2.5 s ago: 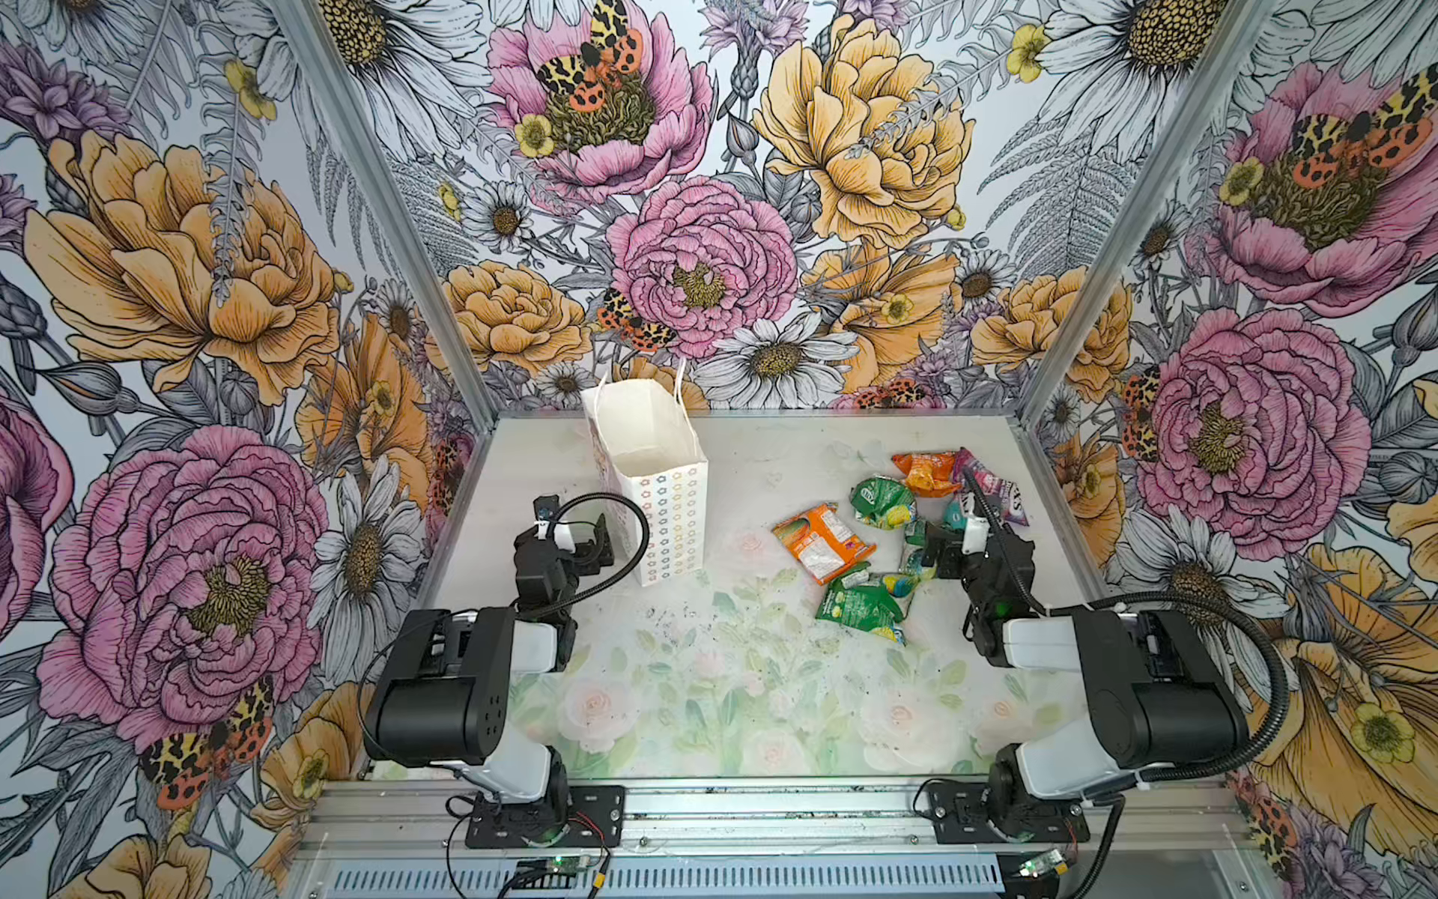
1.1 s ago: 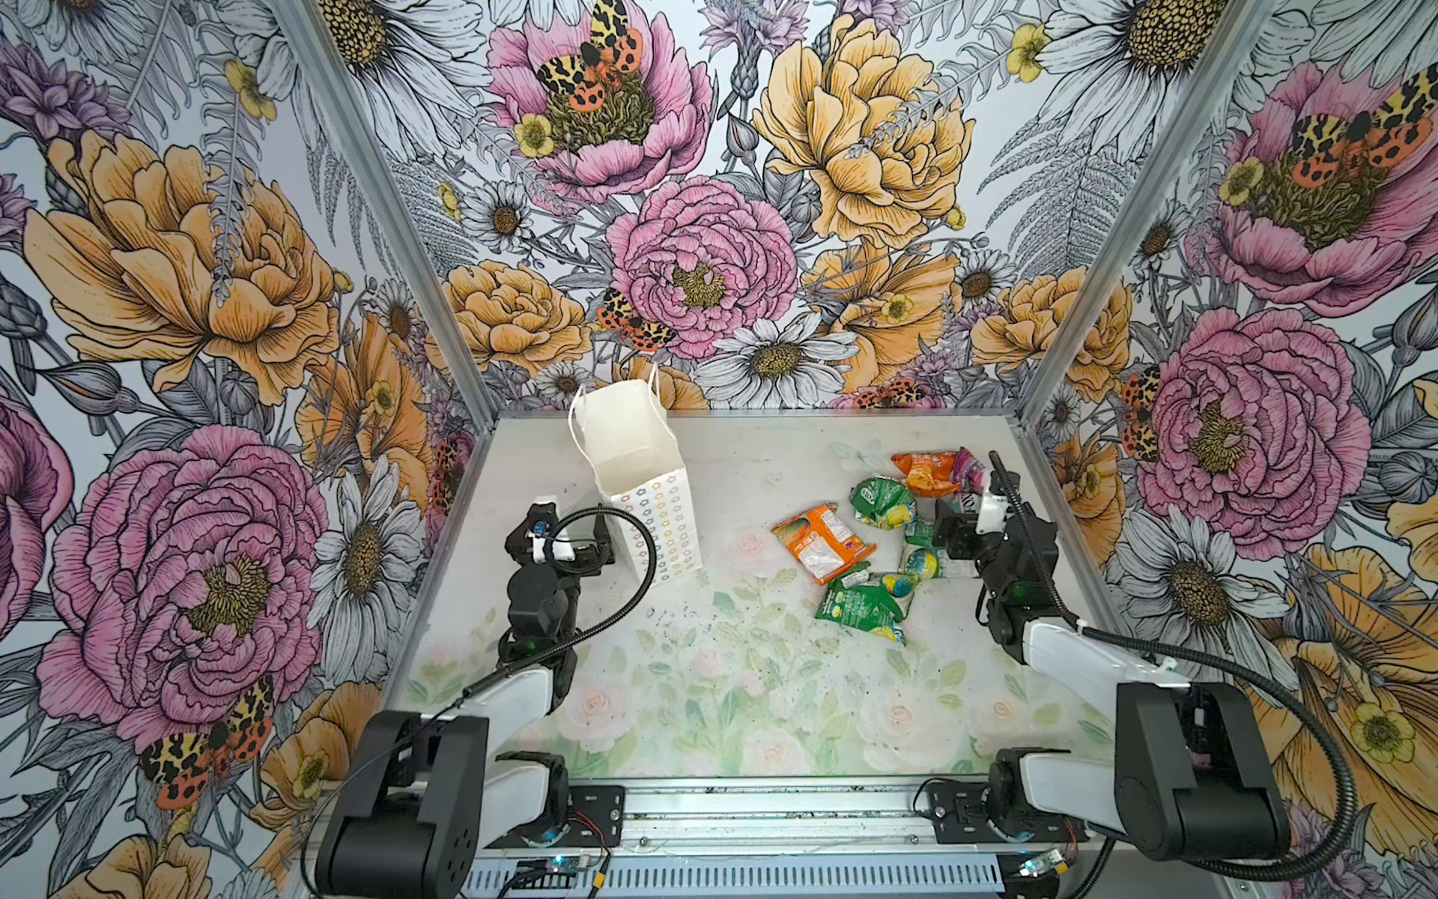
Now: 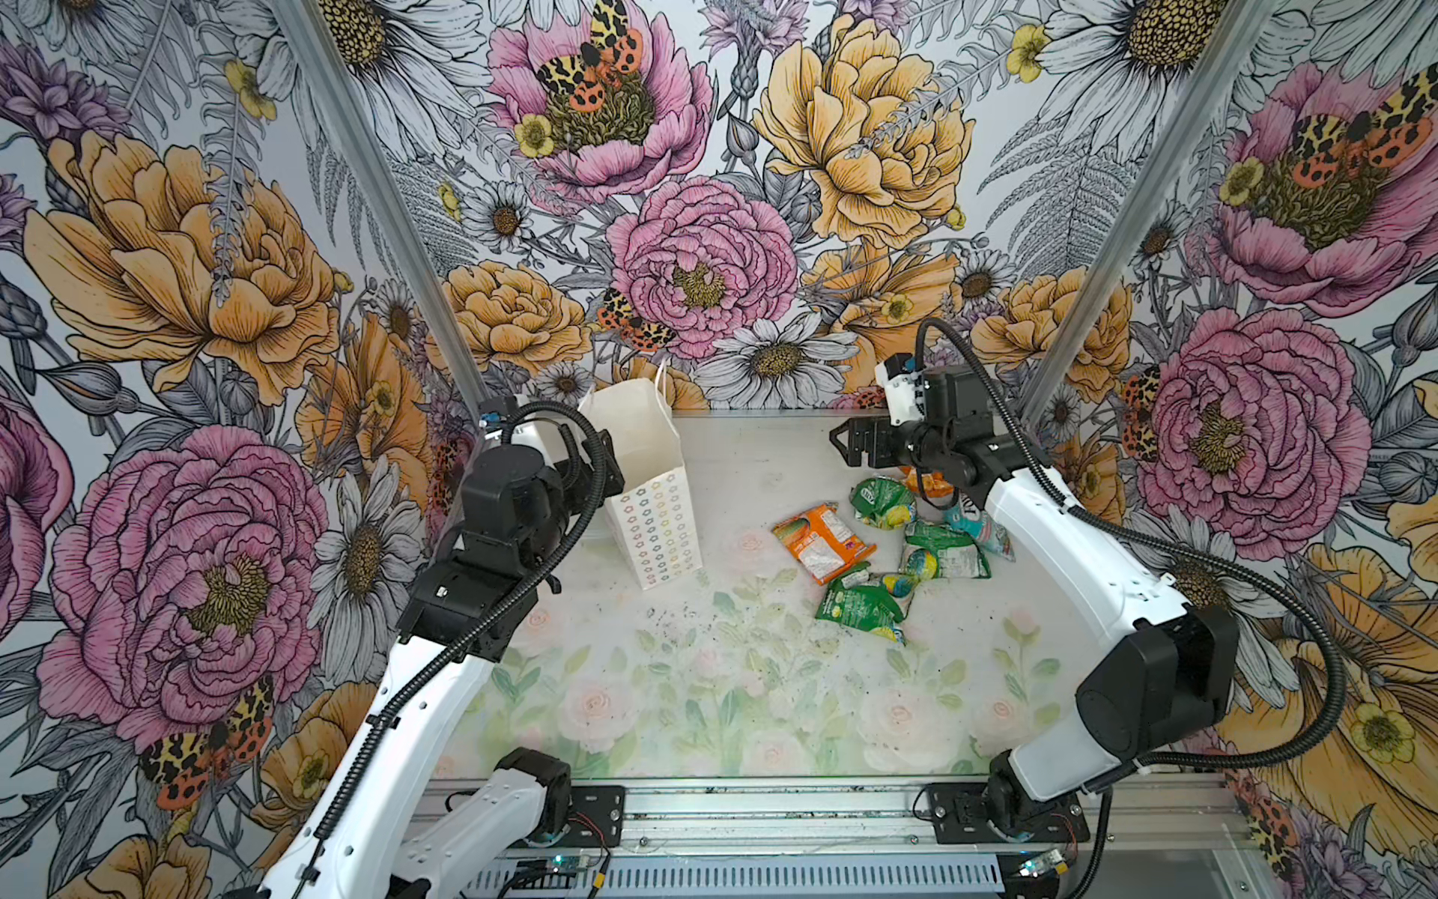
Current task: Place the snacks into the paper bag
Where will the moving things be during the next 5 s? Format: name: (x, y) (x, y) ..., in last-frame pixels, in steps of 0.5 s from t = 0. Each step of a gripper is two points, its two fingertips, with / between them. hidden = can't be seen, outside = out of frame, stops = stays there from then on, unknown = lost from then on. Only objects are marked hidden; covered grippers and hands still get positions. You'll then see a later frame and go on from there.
white dotted paper bag: (645, 479) (645, 479) (646, 479) (647, 479) (648, 478) (657, 475) (699, 465) (723, 472) stops
left gripper: (607, 436)/(618, 481) (618, 444)/(632, 479) (617, 449)/(633, 477) (614, 454)/(626, 476) (619, 463)/(626, 472) (626, 462)/(633, 471) (655, 457)/(662, 466) (674, 461)/(679, 470) stops
right gripper: (831, 434)/(849, 458) (830, 440)/(848, 463) (829, 444)/(847, 467) (829, 445)/(847, 468) (829, 448)/(847, 471) (828, 454)/(846, 477) (821, 475)/(838, 495) (812, 508)/(825, 529) (804, 530)/(820, 550) (804, 537)/(821, 556) (814, 539)/(823, 551)

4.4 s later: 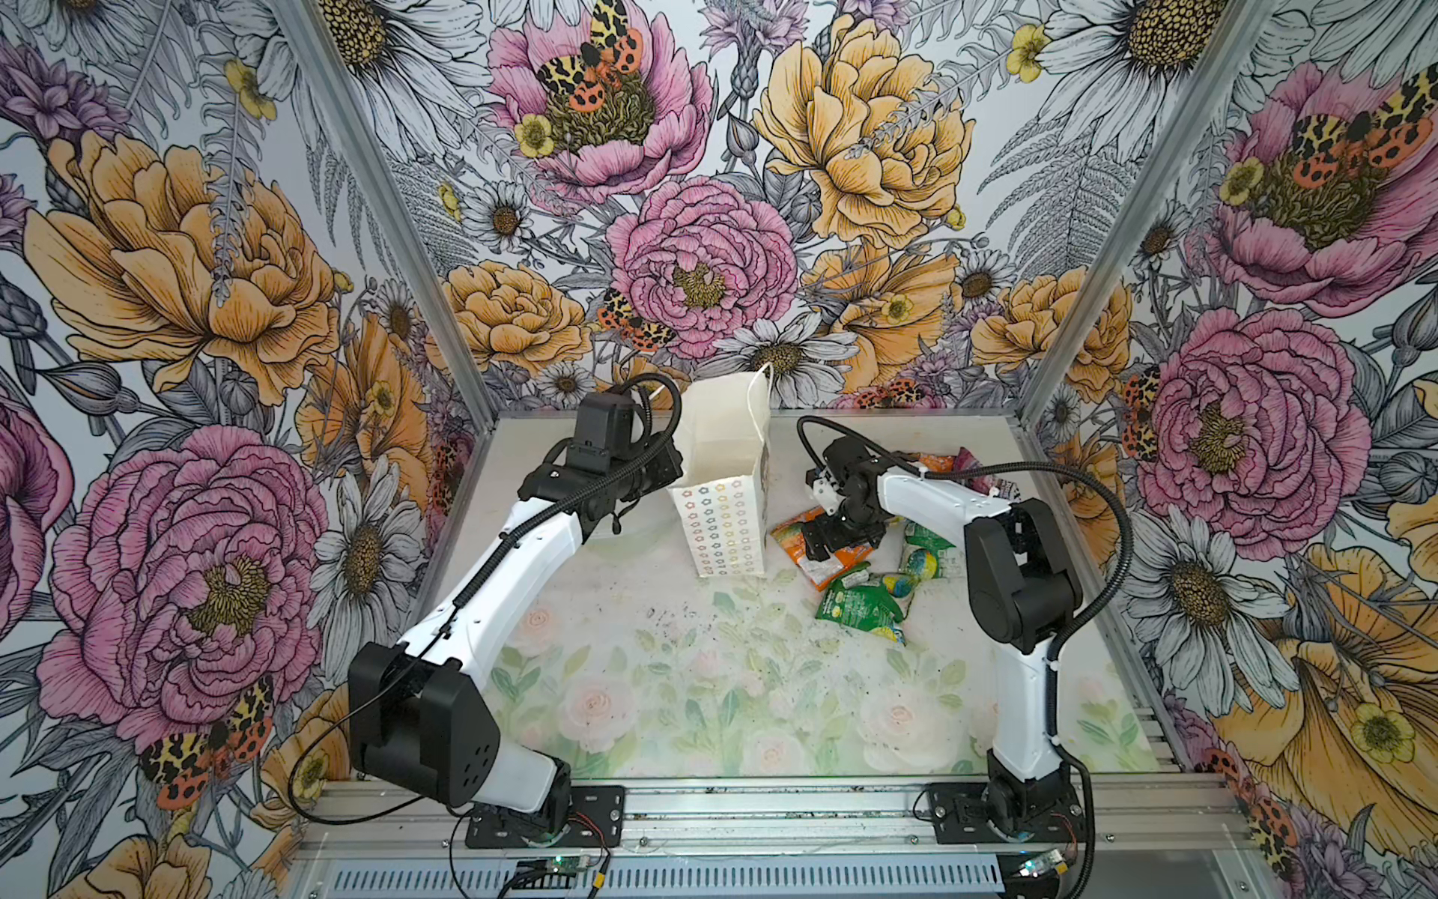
orange and white snack packet: (820, 544) (817, 542) (816, 536) (827, 474) (824, 375) (765, 320) (723, 336) (721, 378) (734, 390) (741, 401) (740, 413)
right gripper: (802, 537)/(820, 557) (812, 539)/(823, 552) (819, 533)/(826, 542) (832, 474)/(838, 483) (823, 380)/(829, 388) (759, 329)/(764, 336) (718, 347)/(722, 354) (719, 387)/(723, 393) (736, 399)/(740, 407) (746, 409)/(750, 418) (744, 418)/(749, 427)

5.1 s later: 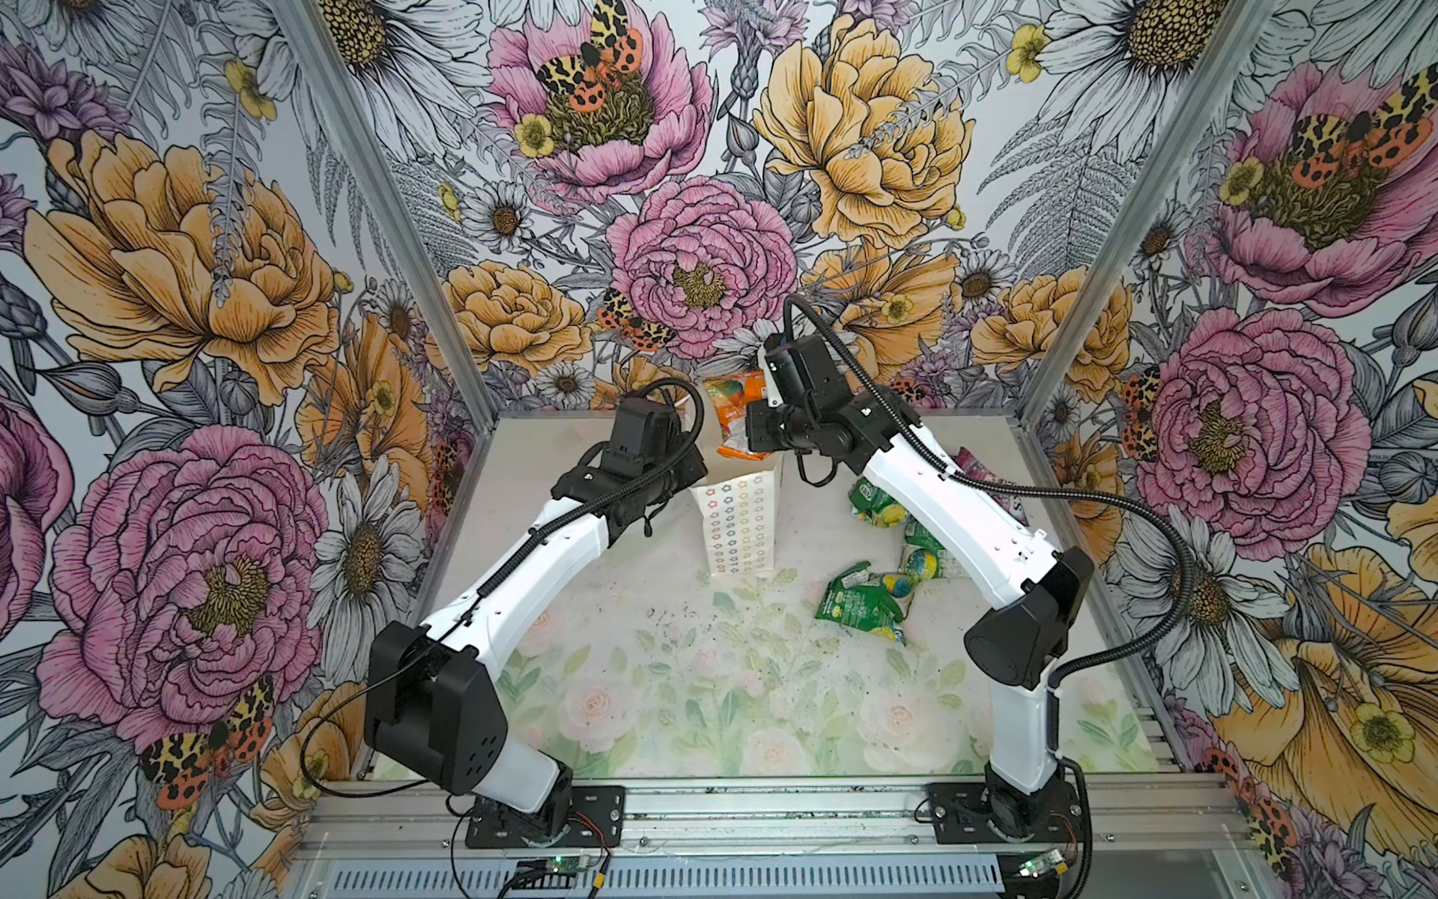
green and yellow snack packet: (865, 600) (865, 600) (865, 600) (865, 600) (865, 600) (865, 600) (863, 606) (843, 596) (829, 586) stops
right gripper: (744, 420)/(748, 429) (738, 413)/(748, 439) (742, 420)/(757, 451) (810, 486)/(823, 513) (844, 536)/(849, 563) (837, 559)/(844, 584) (828, 575)/(839, 598) (809, 565)/(803, 591) (799, 531)/(790, 556) (808, 543)/(832, 572) (804, 570)/(830, 596)

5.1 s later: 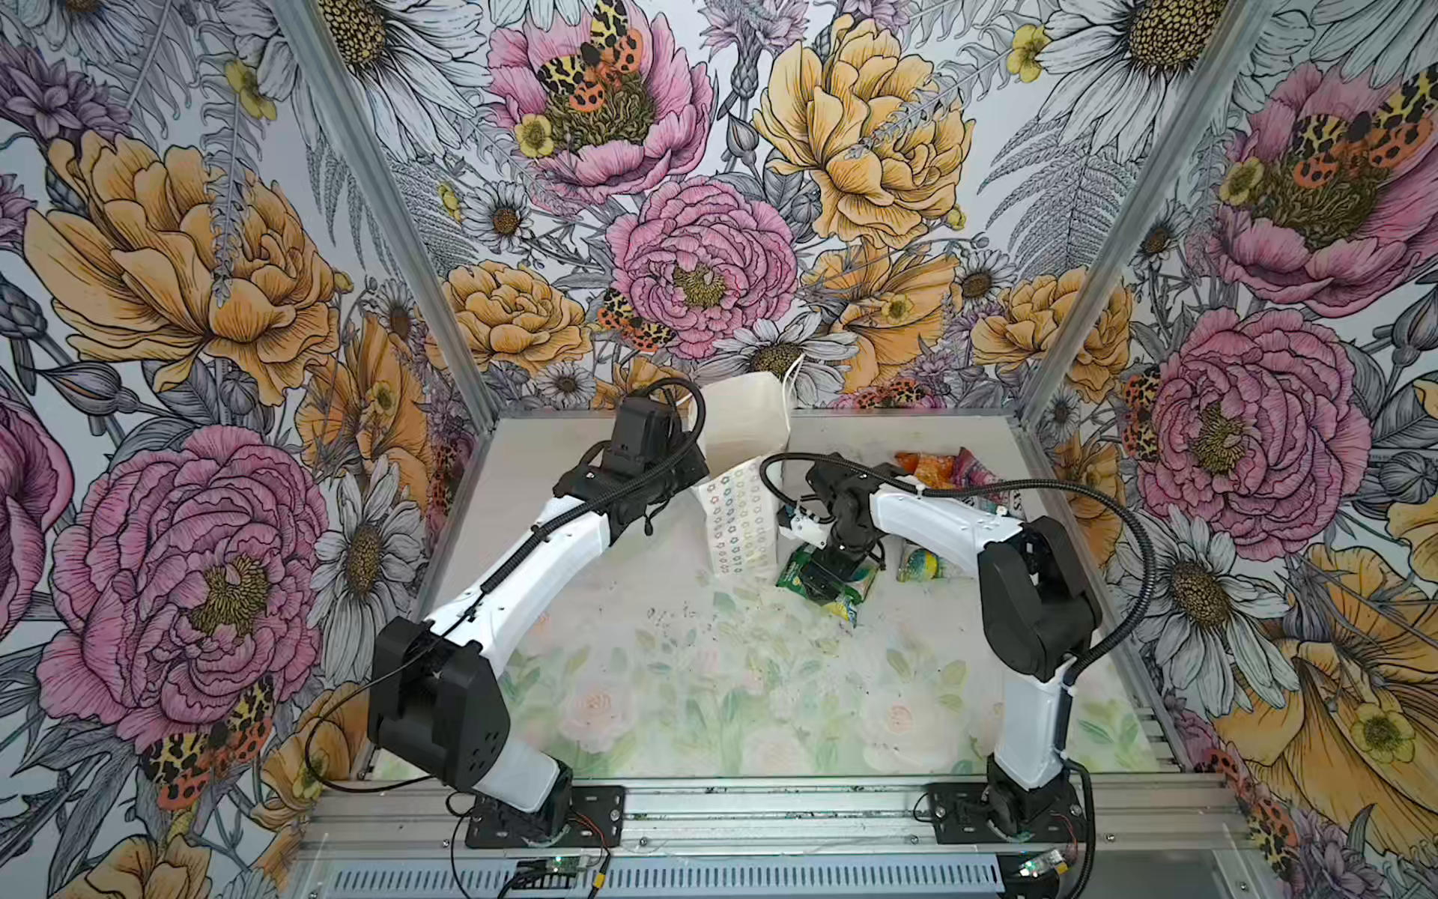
green and yellow snack packet: (827, 582) (830, 580) (834, 578) (840, 561) (848, 487) (822, 347) (752, 340) (745, 392) (735, 440) hidden hidden
right gripper: (802, 575)/(827, 600) (813, 575)/(830, 593) (825, 575)/(834, 584) (834, 557)/(843, 565) (843, 486)/(849, 493) (813, 352)/(817, 358) (744, 344)/(749, 351) (740, 396)/(745, 403) (743, 398)/(756, 419) (747, 399)/(767, 427) (808, 440)/(820, 470)

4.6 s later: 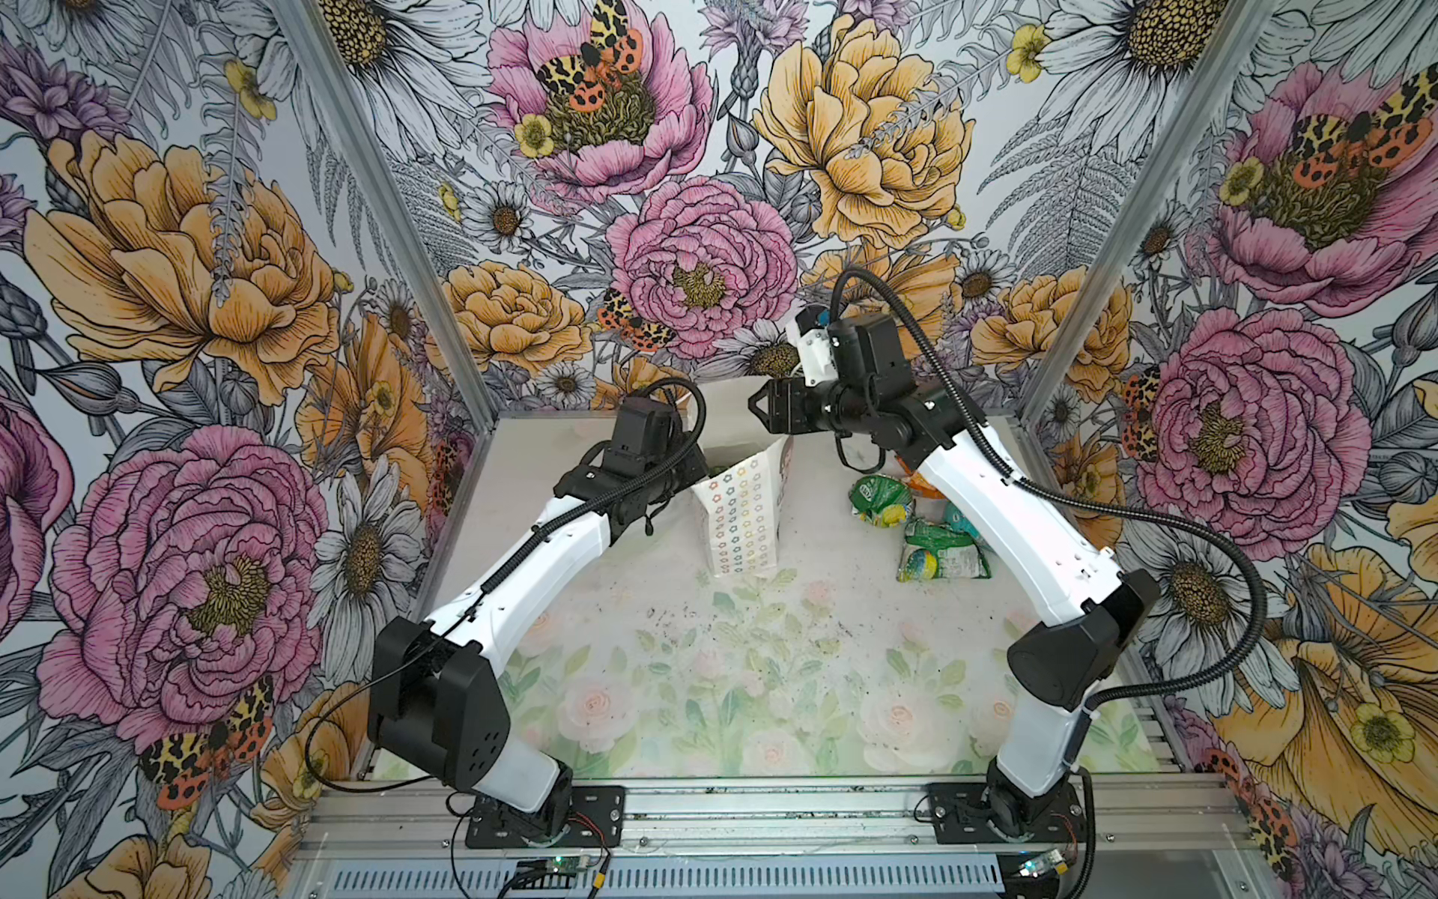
green and white snack packet: (881, 501) (881, 501) (881, 501) (881, 501) (881, 501) (880, 501) (878, 501) (872, 507) (870, 507) (870, 491) (856, 422)
right gripper: (748, 400)/(768, 429) (823, 450)/(833, 481) (871, 473)/(869, 504) (878, 464)/(886, 495) (874, 458)/(903, 490) (868, 462)/(899, 496) (863, 465)/(894, 501) (857, 486)/(880, 511) (864, 498)/(873, 507) (869, 483)/(878, 492) (865, 423)/(871, 431)

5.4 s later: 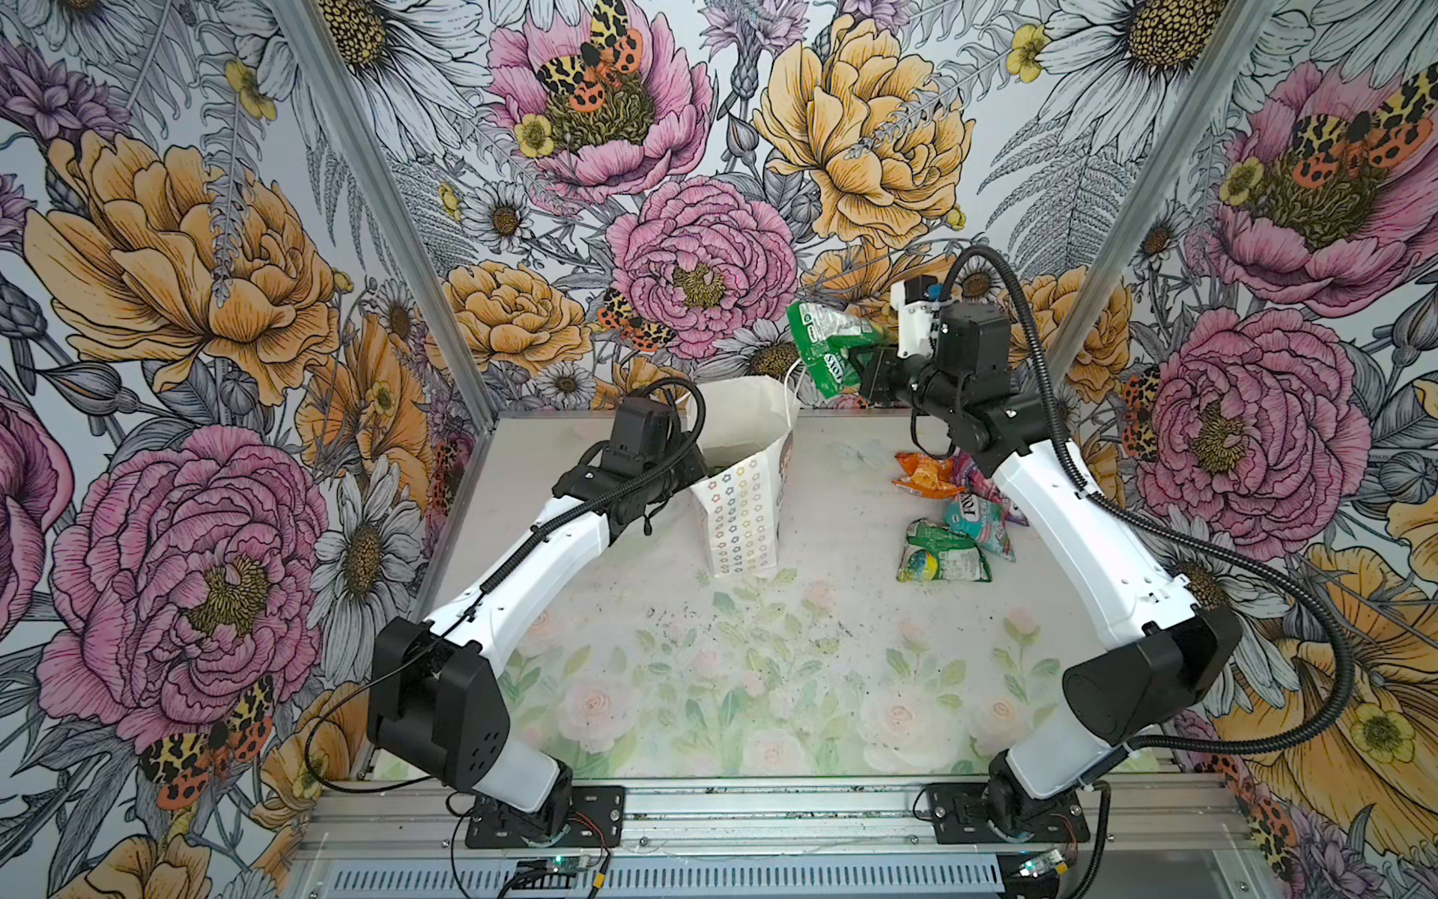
green and white snack packet: (834, 348) (774, 331) (735, 363) (736, 382) (733, 416) (738, 446) (741, 464) hidden hidden hidden hidden
right gripper: (847, 355)/(852, 362) (797, 334)/(802, 341) (759, 362)/(763, 369) (755, 387)/(759, 394) (745, 424)/(751, 431) (747, 450)/(756, 458) (744, 462)/(763, 480) (753, 457)/(780, 482) (780, 447)/(809, 480) (828, 443)/(849, 481) (881, 443)/(890, 483)

